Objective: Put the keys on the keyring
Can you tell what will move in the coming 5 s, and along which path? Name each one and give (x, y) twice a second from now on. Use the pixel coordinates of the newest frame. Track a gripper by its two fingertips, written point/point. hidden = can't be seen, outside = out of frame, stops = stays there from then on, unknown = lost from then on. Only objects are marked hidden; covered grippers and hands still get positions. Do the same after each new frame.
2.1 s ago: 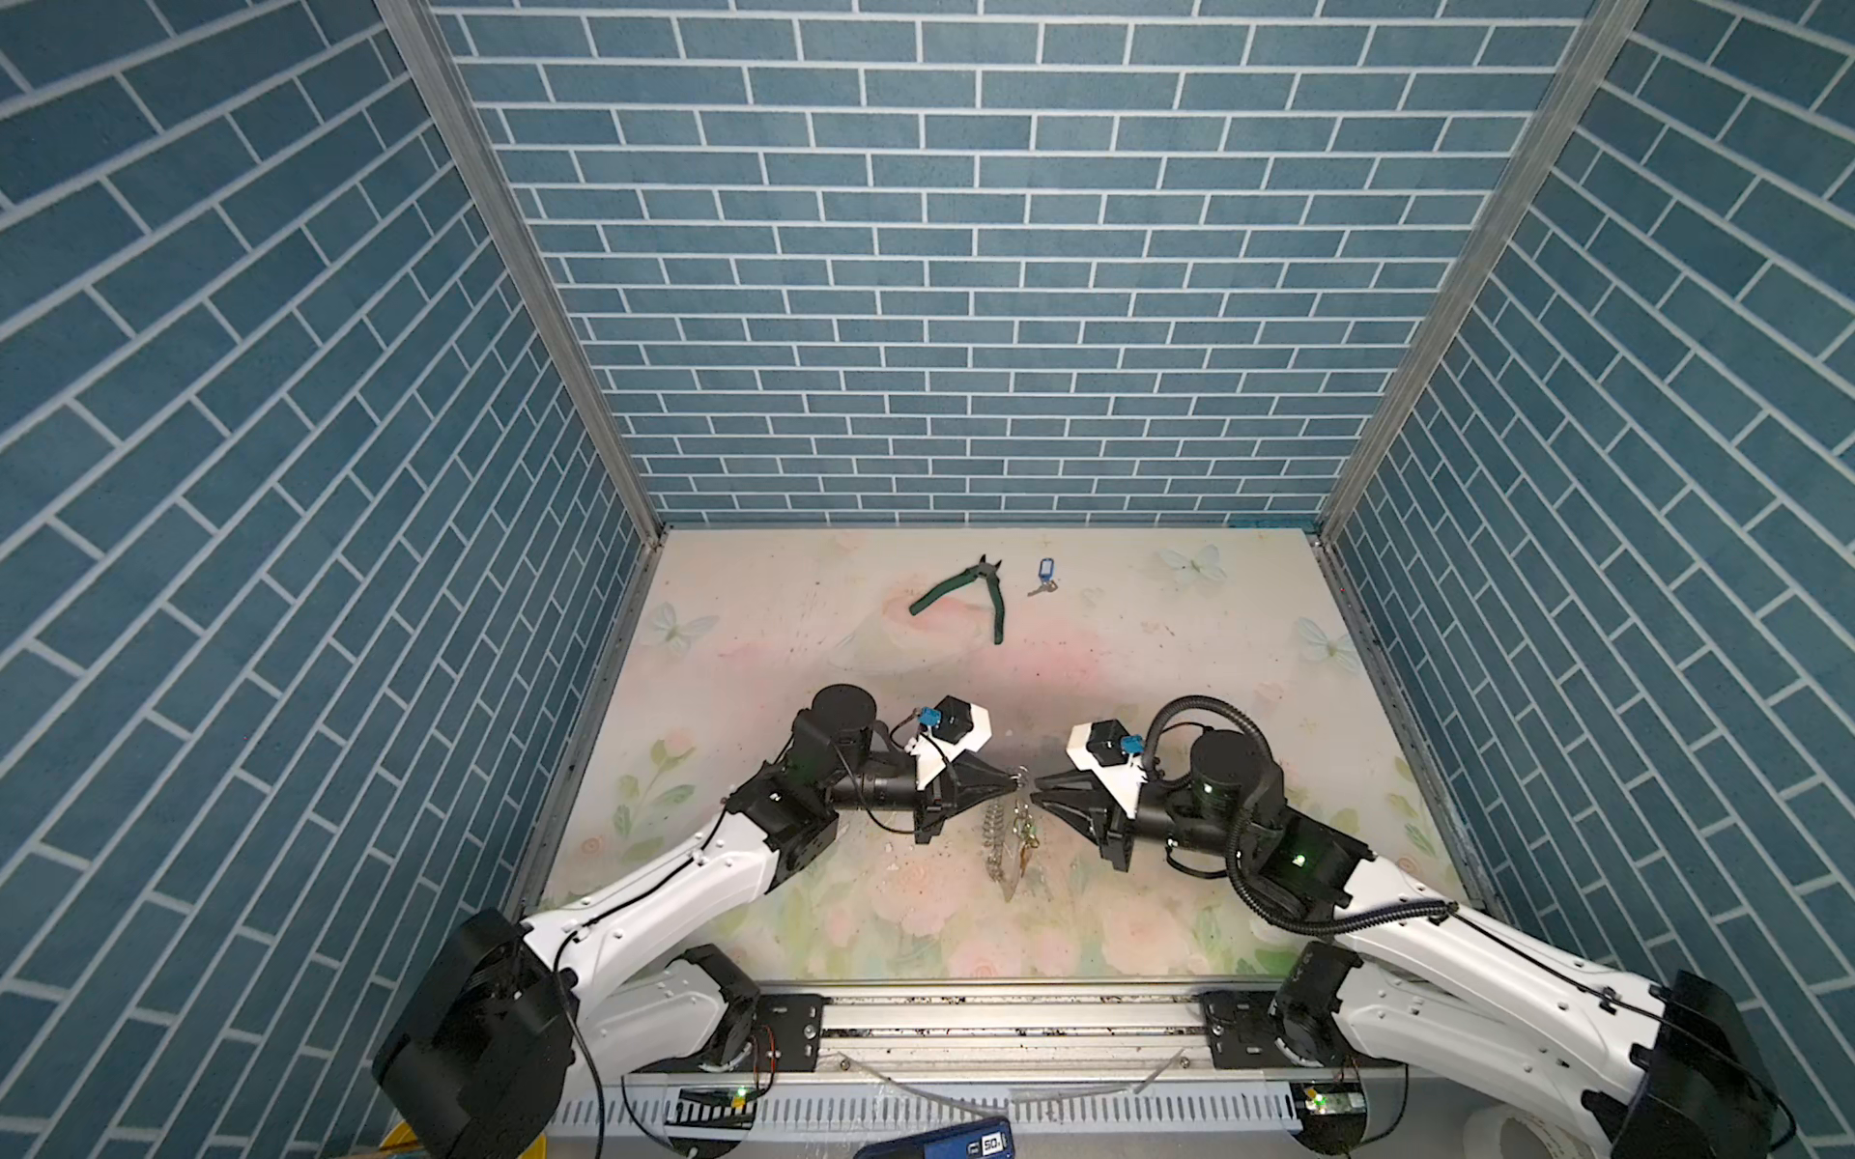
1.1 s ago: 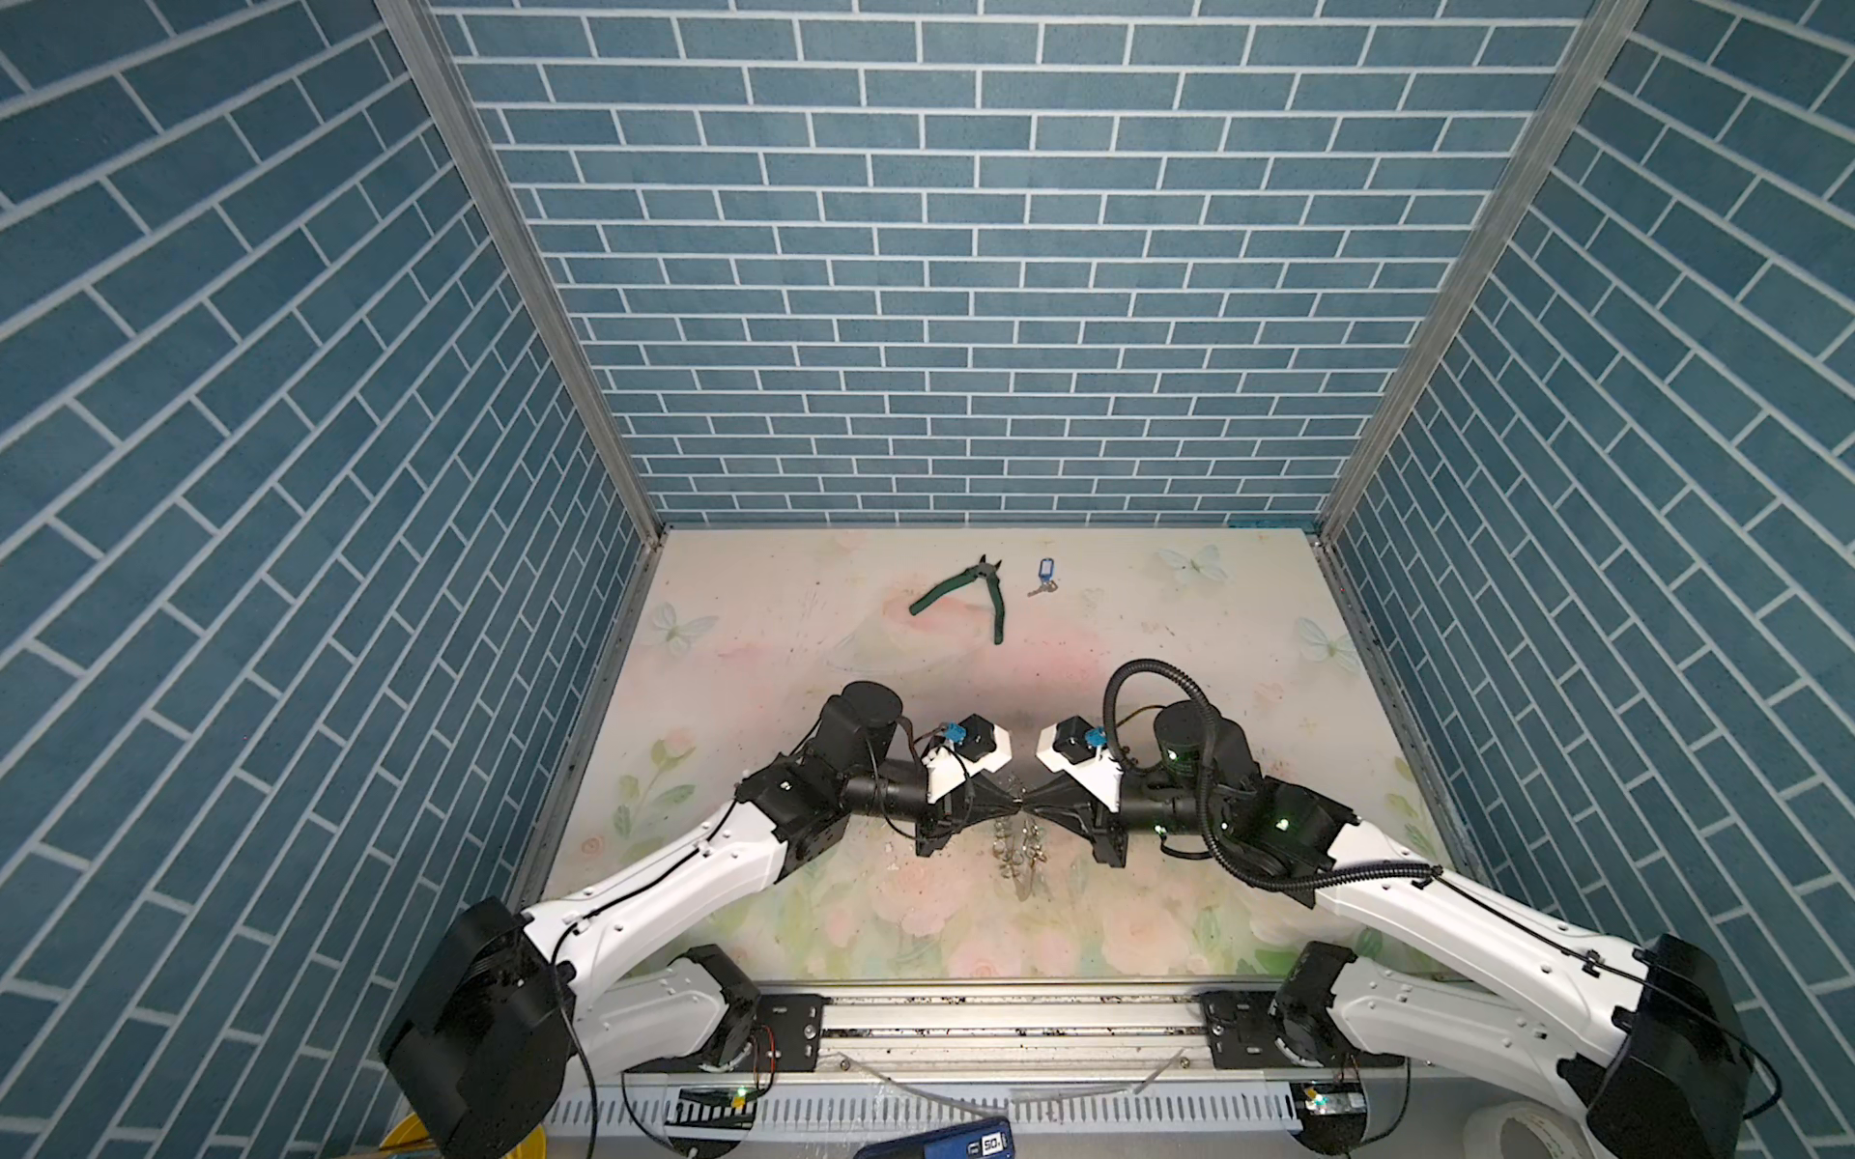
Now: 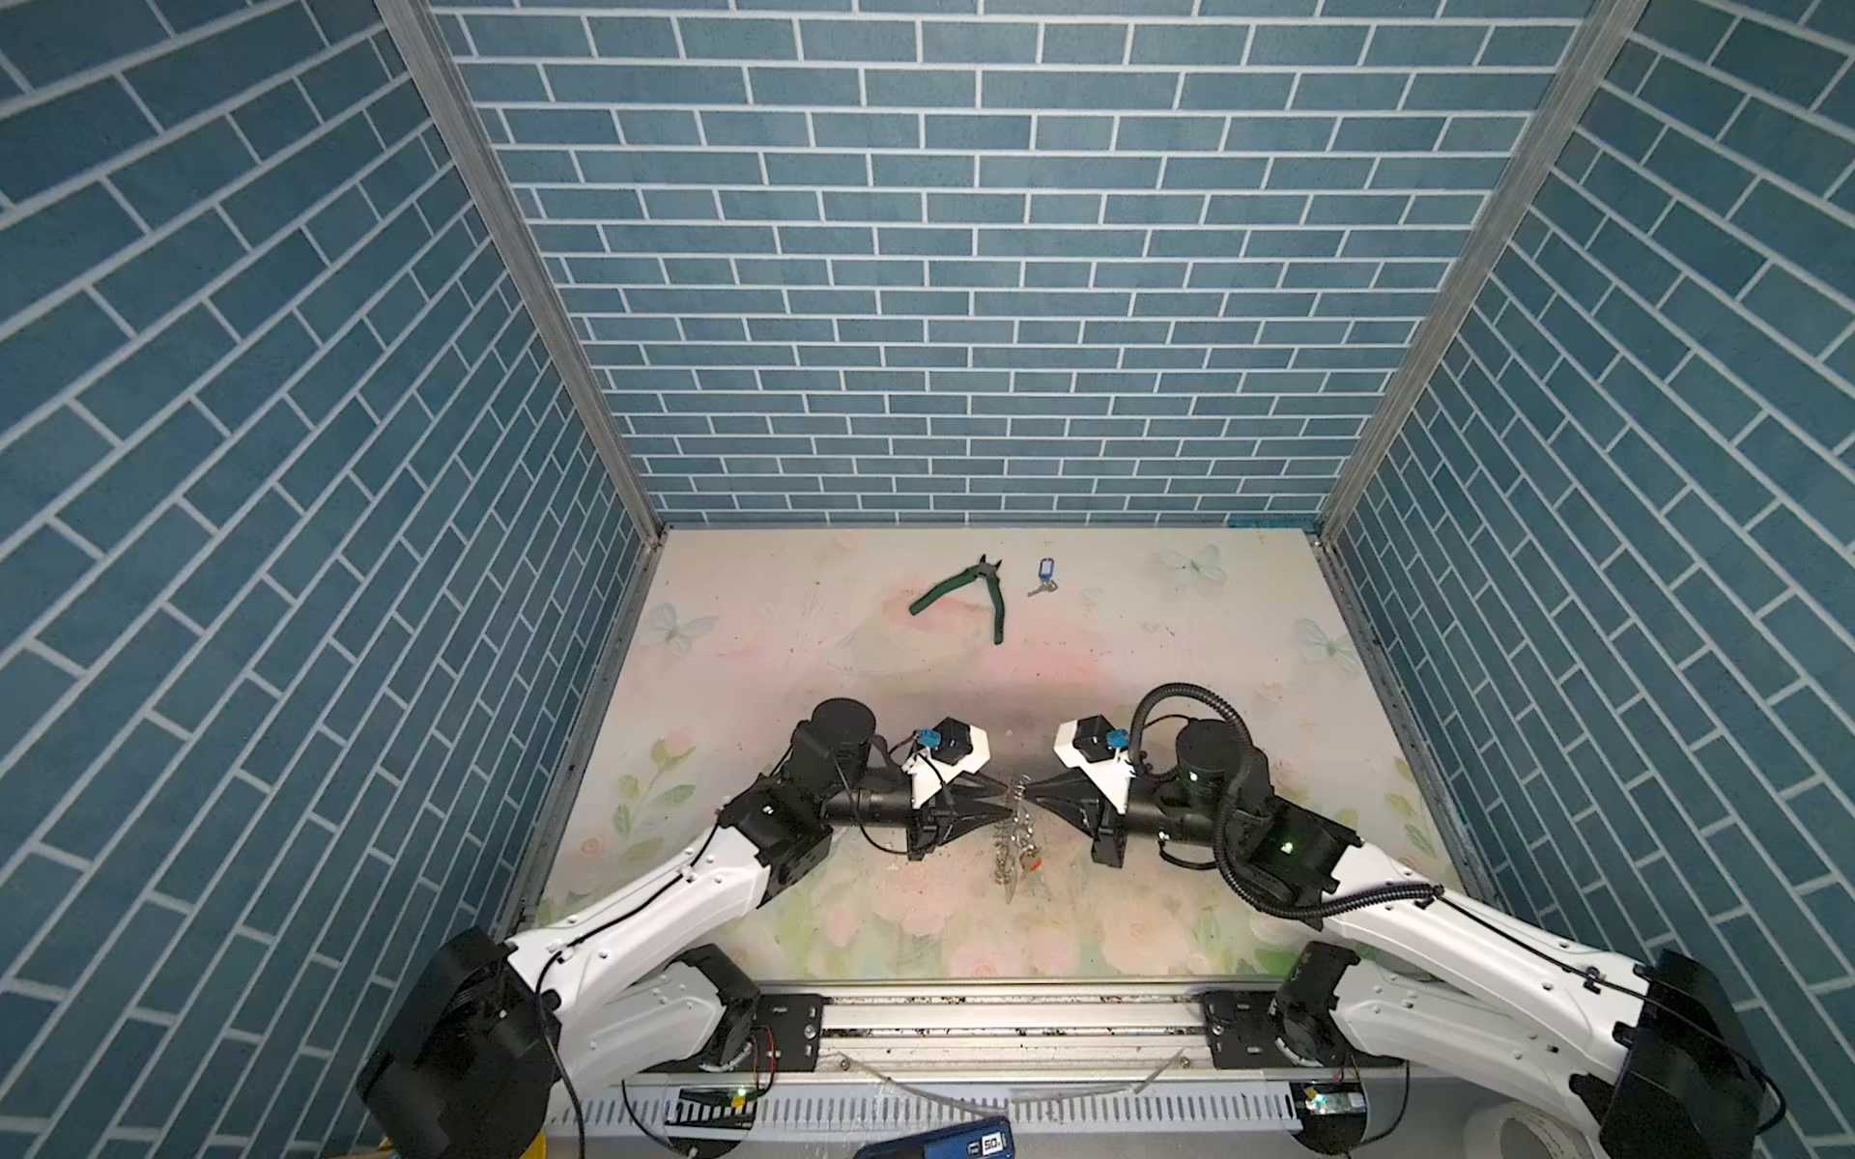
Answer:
large metal keyring with small rings: (1014, 840) (1010, 840) (1012, 837) (1011, 834) (1005, 823) (988, 808) stops
key with red tag: (1029, 861) (1025, 856) (1020, 855) (1023, 848) (1016, 834) (1003, 814) stops
robot's left gripper: (1006, 790)/(1010, 812) (1010, 792)/(1011, 799) (1011, 792)/(1011, 797) (1011, 791)/(1011, 793) (993, 771)/(994, 773) stops
robot's right gripper: (1026, 791)/(1026, 791) (1021, 789)/(1021, 789) (1019, 787)/(1020, 787) (1019, 787)/(1019, 787) (1072, 715)/(1099, 692) (1085, 615)/(1117, 608) (1043, 598)/(1073, 592) (1040, 584)/(1065, 579) (1043, 579)/(1057, 577) (1060, 586)/(1060, 586) (1069, 654)/(1070, 654)

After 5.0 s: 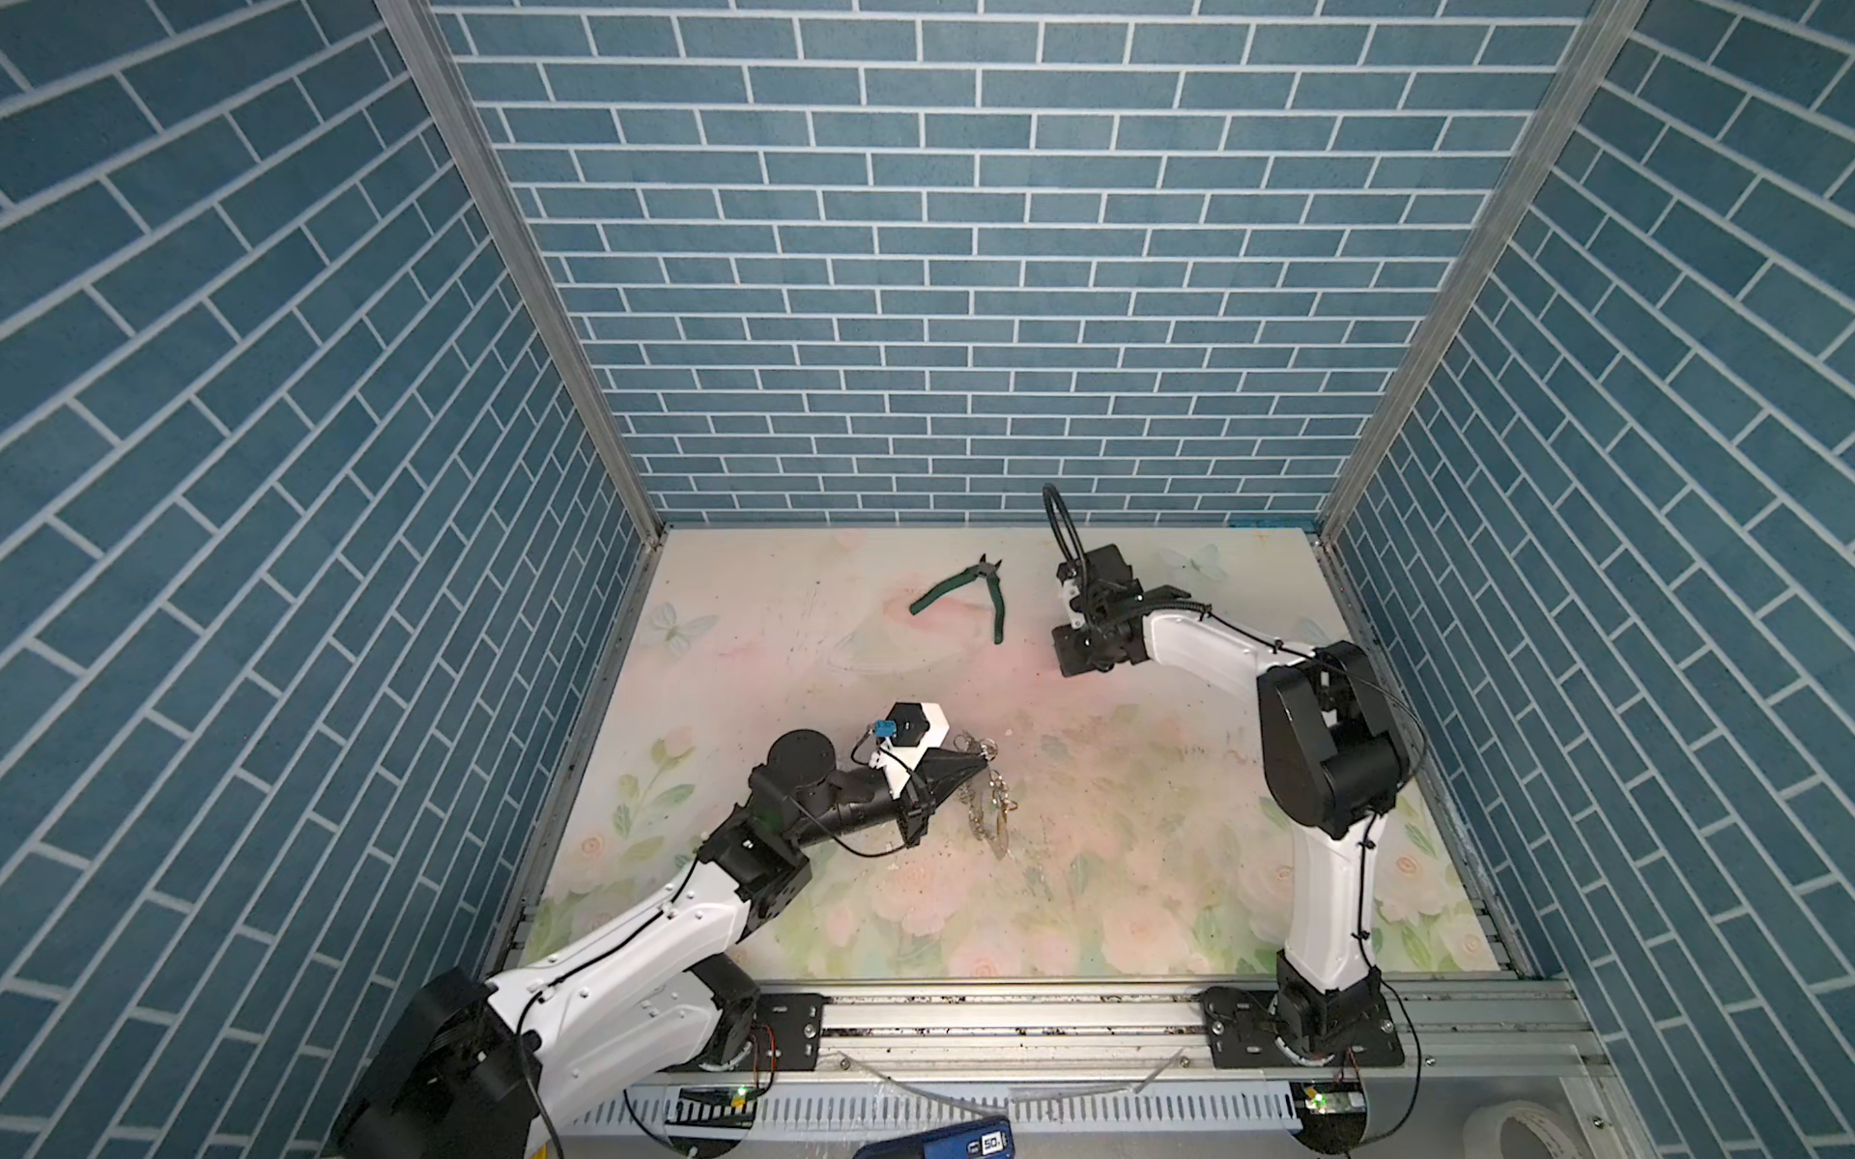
key with blue tag: hidden (1067, 753) (1078, 771) (1078, 779) (1081, 783) (1087, 788) (1084, 788) (1083, 786) (1099, 777) (1093, 763) (1065, 781)
robot's left gripper: (985, 761)/(985, 762) (989, 786)/(990, 788) (987, 790)/(988, 791) (987, 789)/(988, 790) (987, 789)/(988, 790) (989, 791)/(989, 792) (989, 792)/(990, 793) (989, 792)/(990, 793) (989, 792)/(990, 794) (990, 793)/(991, 794) (1003, 801)/(1003, 802)
robot's right gripper: (1069, 654)/(1070, 654) (1078, 754)/(1078, 754) (1088, 786)/(1088, 786) (1089, 801)/(1099, 797) (1098, 797)/(1112, 793) (1101, 806)/(1117, 808) (1094, 793)/(1101, 794) (1097, 789)/(1097, 789) (1103, 773)/(1103, 773) (1096, 747)/(1096, 747) (1067, 758)/(1067, 758)

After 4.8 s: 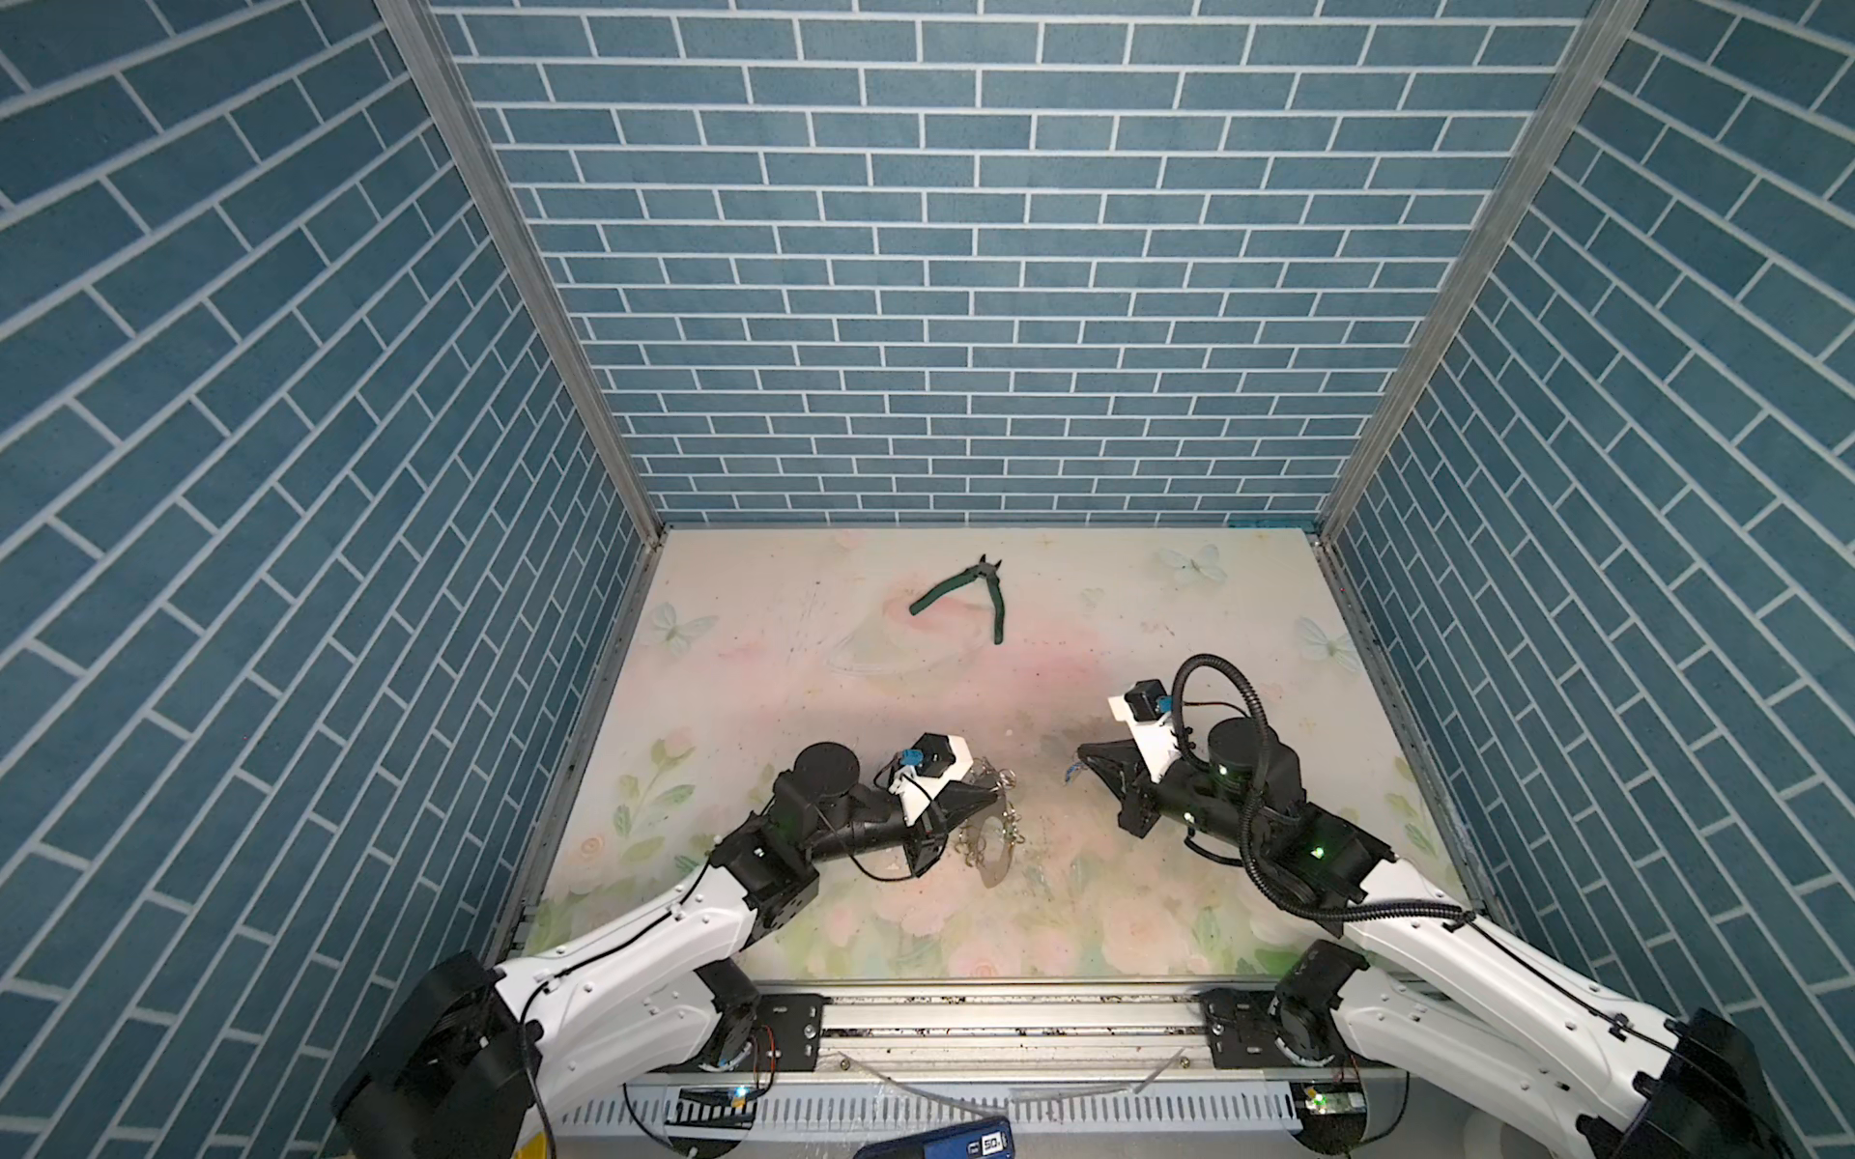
key with blue tag: (1075, 768) (1052, 795) (1038, 800) stops
robot's right gripper: (1080, 752)/(1080, 752) (1055, 786)/(1055, 786) (1042, 793)/(1042, 793) (1039, 795)/(1039, 795) (1045, 784)/(1045, 784) (1043, 792)/(1043, 792) (1040, 788)/(1040, 788) (1047, 775)/(1047, 775) (1038, 779)/(1038, 779) stops

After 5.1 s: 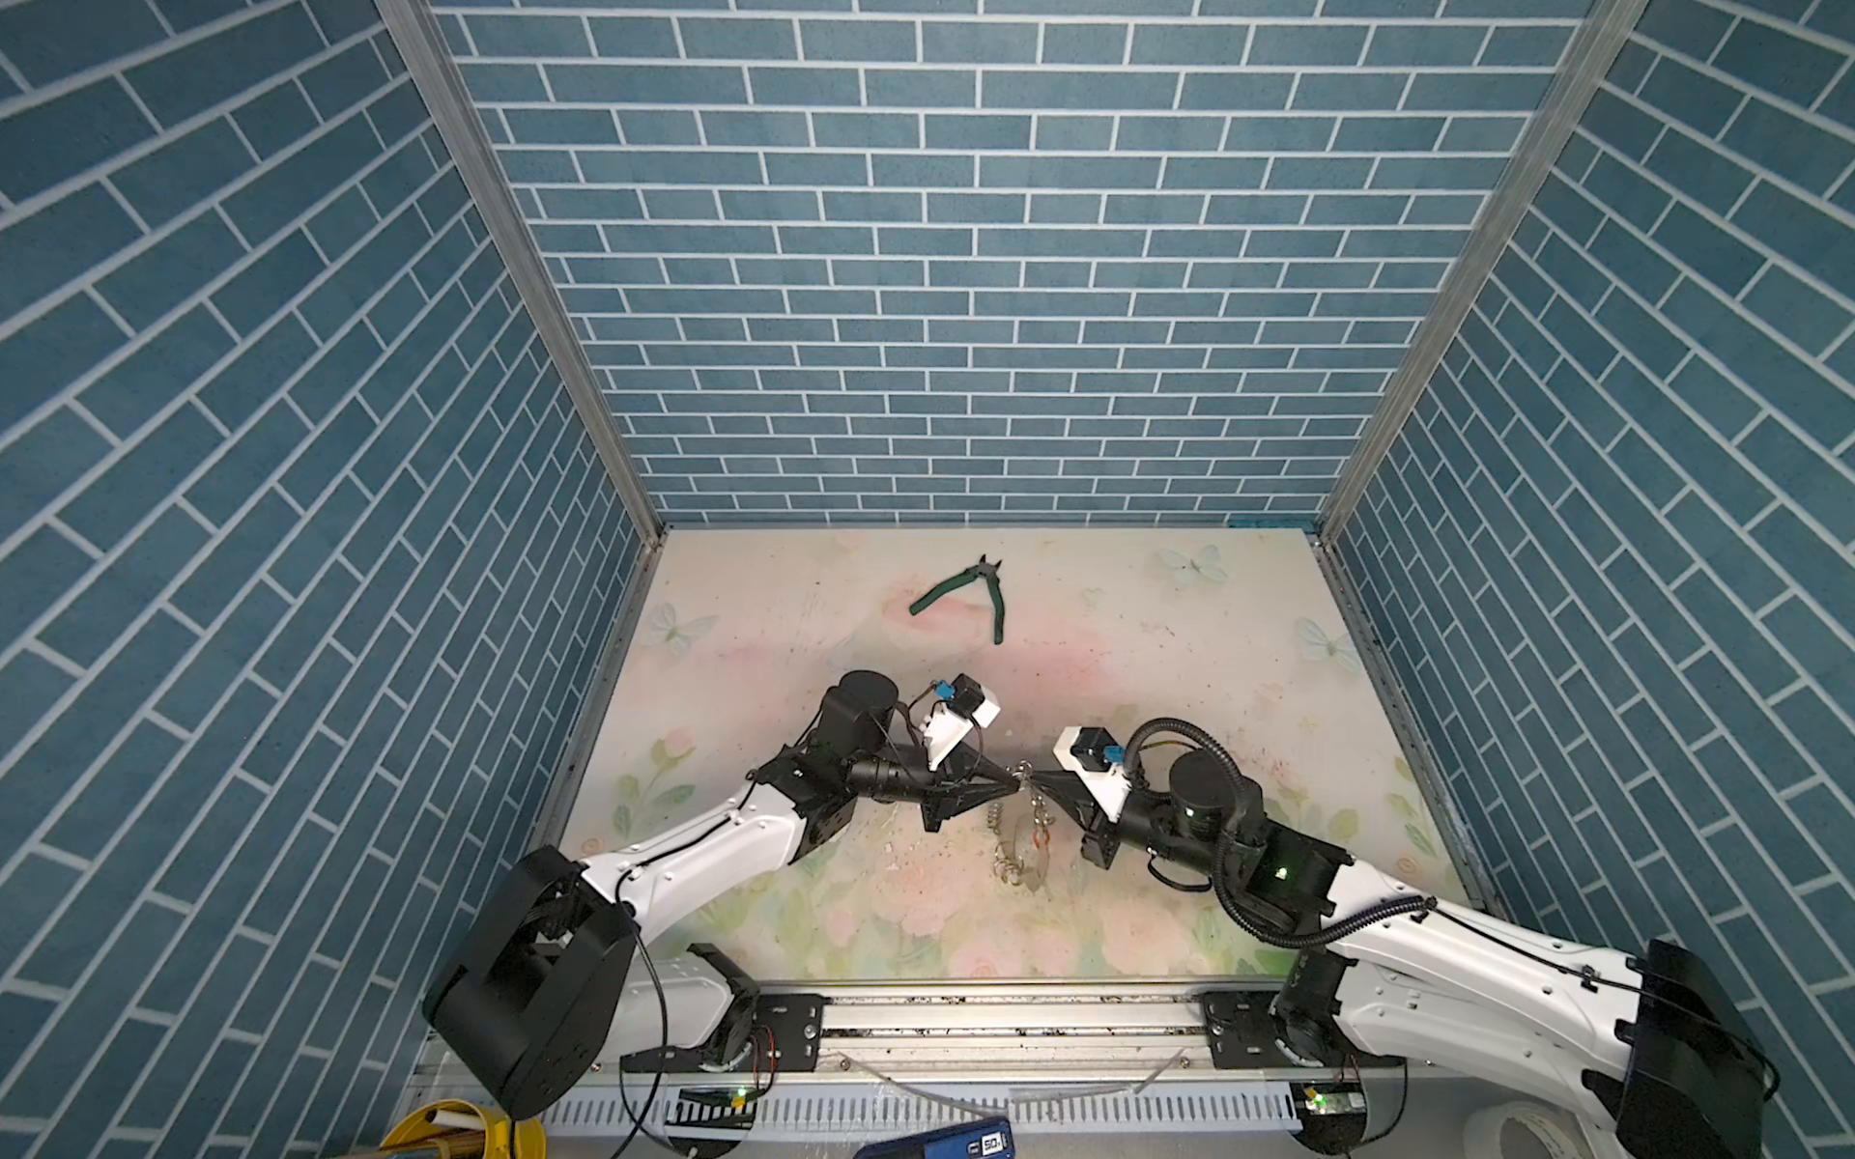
key with blue tag: (1032, 794) (1030, 813) (1035, 814) (1035, 823) stops
key with red tag: (1040, 837) (1032, 856) (1032, 866) (1032, 875) (1023, 884) (1020, 884) (1020, 884) (1020, 884) (1015, 881) (1009, 874) (1003, 866)
robot's left gripper: (1017, 784)/(1018, 785) (1013, 795)/(1013, 797) (1018, 808)/(1019, 809) (1023, 823)/(1023, 824) (1023, 827)/(1023, 828) (1023, 831)/(1023, 833) (1024, 833)/(1024, 834) (1023, 834)/(1023, 835) (1023, 833)/(1023, 834) (1020, 830)/(1020, 831) (1010, 816)/(1010, 817)
robot's right gripper: (1032, 780)/(1032, 779) (1036, 811)/(1036, 811) (1044, 799)/(1044, 799) (1040, 809)/(1040, 809) stops

